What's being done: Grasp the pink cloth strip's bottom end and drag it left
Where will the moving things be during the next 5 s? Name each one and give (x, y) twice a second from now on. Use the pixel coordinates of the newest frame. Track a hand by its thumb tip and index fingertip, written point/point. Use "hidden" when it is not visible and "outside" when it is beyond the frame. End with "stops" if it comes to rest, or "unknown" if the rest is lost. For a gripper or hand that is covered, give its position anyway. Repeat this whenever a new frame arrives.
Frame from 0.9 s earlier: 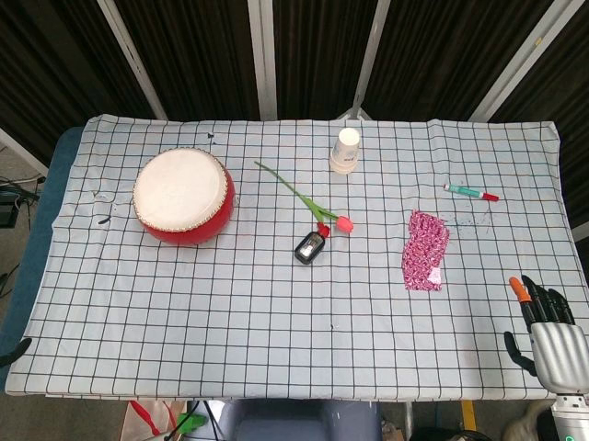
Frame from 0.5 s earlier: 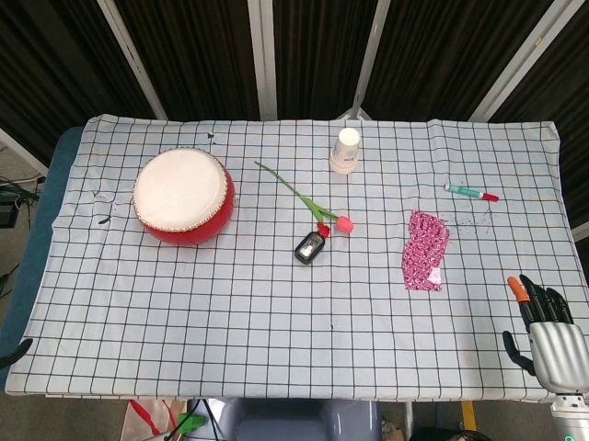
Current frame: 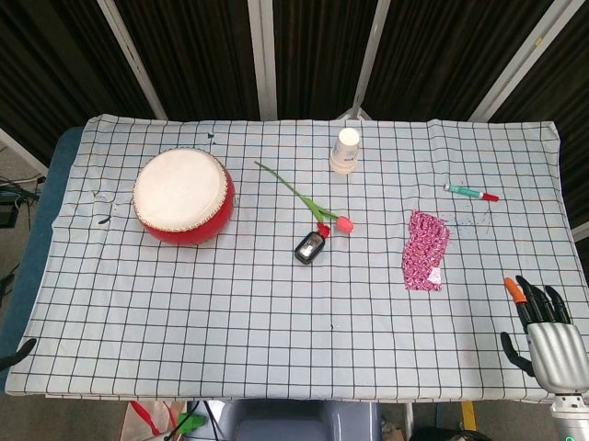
pink patterned card: (422, 278) (422, 278) (422, 278) (422, 278) (422, 278) (422, 278) (424, 280) (425, 288) (426, 304) (427, 310) (427, 310)
right robot hand: (503, 333)/(507, 279) (497, 333)/(498, 280) (481, 326)/(473, 279) (466, 319)/(454, 282) (449, 313)/(434, 281) (437, 307)/(421, 277) (435, 307)/(421, 279) (439, 317)/(422, 288) (441, 330)/(424, 303) (442, 327)/(427, 303) (442, 308)/(429, 280)

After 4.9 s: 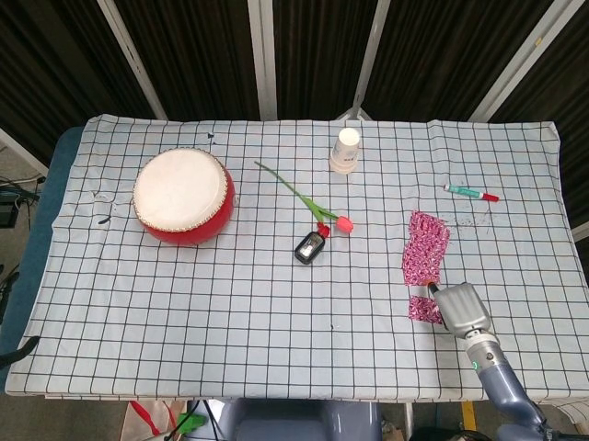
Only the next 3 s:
pink patterned card: (421, 274) (421, 274) (410, 280) (392, 285) (384, 284) (378, 284) (379, 284)
right robot hand: (443, 310)/(429, 282) (438, 300)/(428, 274) (426, 307)/(415, 284) (400, 311)/(390, 288) (385, 312)/(374, 288) (380, 310)/(368, 284) (407, 301)/(392, 272)

